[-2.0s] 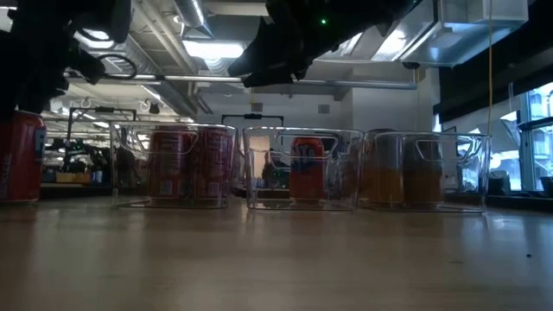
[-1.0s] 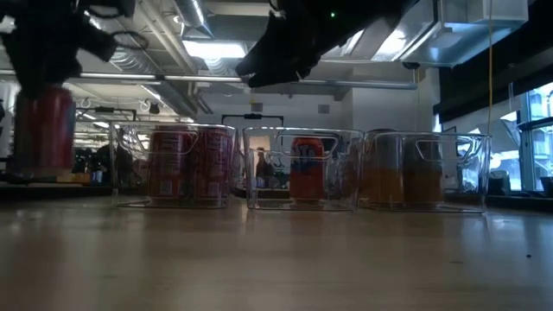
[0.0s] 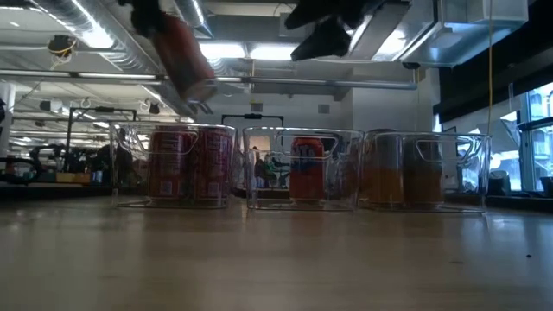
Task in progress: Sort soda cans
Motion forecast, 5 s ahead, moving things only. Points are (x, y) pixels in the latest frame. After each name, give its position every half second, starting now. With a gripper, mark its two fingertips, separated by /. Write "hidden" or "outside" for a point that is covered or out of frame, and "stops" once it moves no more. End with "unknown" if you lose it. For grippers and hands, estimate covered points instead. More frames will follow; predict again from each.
red soda can: (182, 59) (251, 80) (258, 100) (265, 120) (272, 140) (270, 160) (269, 168) stops
robot's left gripper: (164, 51)/(160, 33) (229, 68)/(227, 55) (255, 59)/(255, 48) (271, 84)/(276, 76) (261, 116)/(268, 111) (260, 136)/(268, 136) (259, 145)/(268, 146) (262, 140)/(272, 141) (259, 93)/(267, 88) (224, 47)/(224, 30) (223, 45)/(221, 27)
robot's right gripper: (284, 30)/(290, 62) (292, 63)/(294, 71) (297, 88)/(298, 88) (303, 100)/(303, 100) (306, 105)/(306, 105) (307, 106)/(307, 106) (308, 109)/(308, 110) (308, 110)/(308, 110) (307, 108)/(307, 108) (310, 79)/(310, 79) (424, 19)/(424, 20)

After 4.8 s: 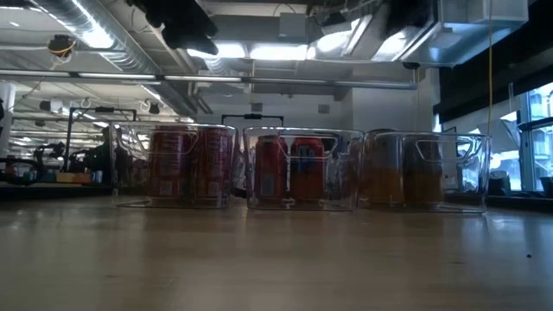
red soda can: hidden hidden hidden hidden hidden hidden hidden hidden hidden (442, 79) (333, 69)
robot's left gripper: (217, 52)/(215, 34) (231, 32)/(229, 14) (232, 32)/(230, 13) (231, 33)/(230, 14) (229, 37)/(227, 18) (228, 39)/(225, 21) (228, 39)/(225, 21) (227, 40)/(225, 21) (226, 41)/(224, 22) (226, 41)/(224, 22) (224, 44)/(221, 26)
robot's right gripper: (376, 42)/(376, 42) (546, 15)/(541, 33) outside outside outside outside outside outside outside (464, 36)/(457, 59) (343, 38)/(351, 48)

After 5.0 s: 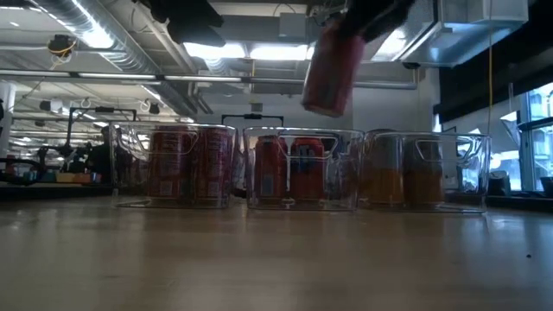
red soda can: (333, 69) (320, 133) (317, 167) stops
robot's left gripper: (224, 44)/(221, 26) (223, 46)/(221, 27) (222, 46)/(221, 28) (223, 46)/(221, 27) (190, 2)/outside outside (50, 29)/outside outside outside outside outside
robot's right gripper: (343, 38)/(351, 48) (318, 106)/(330, 106) (311, 146)/(323, 142) (308, 128)/(324, 124) (317, 75)/(329, 80) (326, 101)/(343, 103) (330, 109)/(346, 111) (322, 104)/(340, 107) (321, 103)/(339, 105) (320, 103)/(339, 105) (316, 100)/(336, 103)

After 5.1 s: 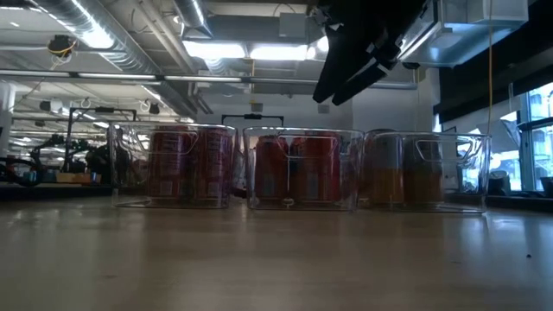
red soda can: hidden hidden hidden hidden (168, 46) (252, 66) (267, 120) (271, 146) (274, 163) stops
robot's left gripper: outside outside outside (10, 76)/outside (159, 32)/outside (243, 36)/(247, 16) (259, 94)/(267, 88) (259, 125)/(269, 123) (264, 133)/(275, 133) (256, 106)/(266, 102) (215, 40)/(216, 32)
robot's right gripper: (316, 100)/(336, 103) (316, 100)/(336, 103) (317, 100)/(336, 103) (324, 101)/(339, 109) (353, 87)/(360, 96) (375, 76)/(376, 91) (371, 74)/(375, 89) (366, 75)/(372, 89) (367, 88)/(373, 100) (366, 89)/(373, 101) (329, 68)/(334, 94)

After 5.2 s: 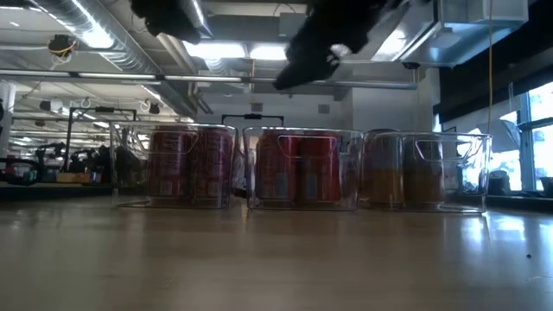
robot's left gripper: (201, 44)/(201, 40) (174, 26)/(174, 26) (163, 26)/(163, 25) (168, 43)/(168, 42) (161, 48)/(160, 47) (153, 53)/(153, 52) (142, 72)/(142, 71) stops
robot's right gripper: (293, 62)/(285, 89) (316, 17)/(308, 40) (376, 15)/(369, 44) (379, 24)/(373, 44) (415, 44)/(414, 46) (423, 59)/(422, 62) (419, 78)/(418, 80) (433, 85)/(431, 87) (439, 81)/(437, 84) stops

